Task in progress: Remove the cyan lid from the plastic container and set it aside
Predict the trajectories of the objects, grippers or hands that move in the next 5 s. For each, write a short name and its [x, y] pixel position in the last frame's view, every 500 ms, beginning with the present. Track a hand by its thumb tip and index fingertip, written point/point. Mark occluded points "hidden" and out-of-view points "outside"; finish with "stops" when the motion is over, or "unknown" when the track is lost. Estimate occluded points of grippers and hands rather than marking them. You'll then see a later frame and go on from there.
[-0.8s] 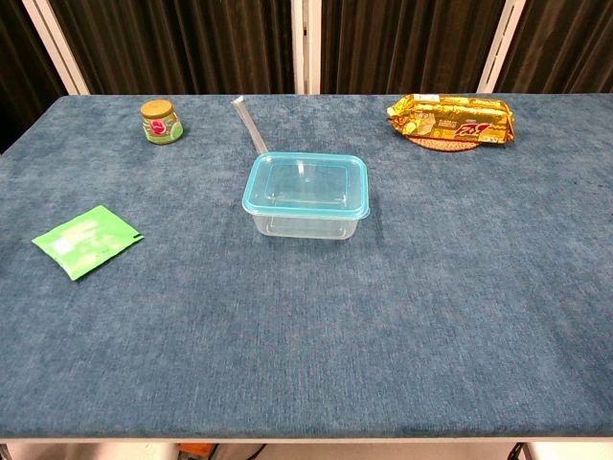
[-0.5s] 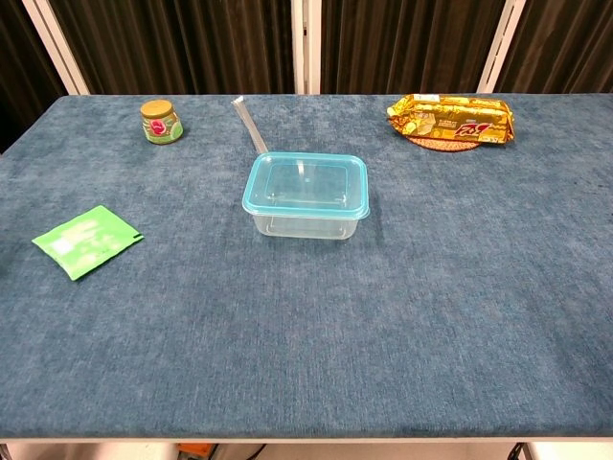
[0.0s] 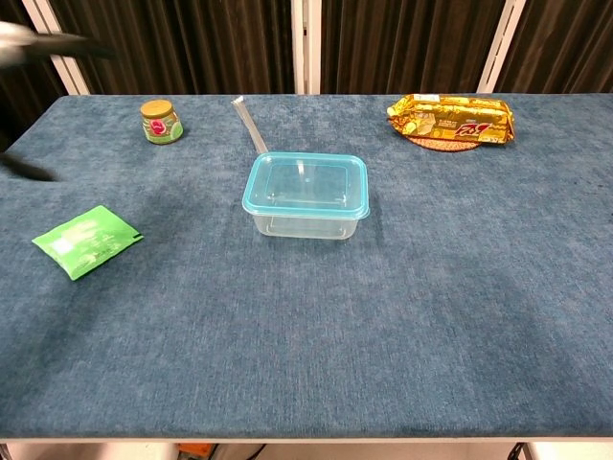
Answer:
cyan plastic lid: [306, 184] [306, 184] [306, 184] [311, 182] [317, 182] [318, 183] [316, 183] [315, 182] [313, 179] [311, 173] [309, 169]
clear plastic container: [306, 197] [306, 197] [306, 197] [310, 195] [316, 195] [317, 196] [315, 196] [314, 196] [312, 192] [310, 187] [309, 184]
left robot hand: [56, 178]/[113, 54] [188, 208]/[233, 109] [258, 224]/[292, 136] [279, 228]/[308, 146] [288, 228]/[317, 150] [289, 228]/[318, 150] [287, 228]/[317, 150] [285, 228]/[316, 150] [283, 226]/[313, 148] [280, 224]/[310, 144] [278, 222]/[309, 142]
right robot hand: outside outside [610, 186]/[565, 75] [536, 199]/[492, 94] [422, 208]/[378, 115] [374, 218]/[330, 126] [362, 220]/[319, 126] [361, 219]/[318, 126] [361, 212]/[320, 119] [357, 201]/[318, 104] [352, 189]/[316, 91]

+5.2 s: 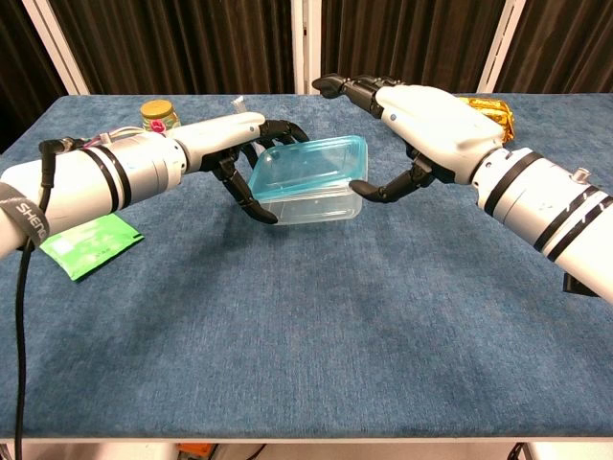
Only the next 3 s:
cyan plastic lid: [308, 168] [308, 163] [312, 160] [331, 136] [417, 109] [453, 124] [387, 155]
clear plastic container: [308, 184] [310, 185] [315, 190] [341, 206] [442, 246] stops
left robot hand: [277, 221]/[308, 141] [278, 219]/[310, 139] [269, 217]/[303, 136] [232, 206]/[264, 114] [171, 171]/[196, 72] [70, 143]/[78, 33] [51, 153]/[62, 44]
right robot hand: [350, 184]/[315, 86] [353, 174]/[329, 114] [362, 160]/[345, 151] [383, 109]/[366, 98] [458, 43]/[438, 27] [484, 69]/[465, 75] [396, 122]/[388, 24]

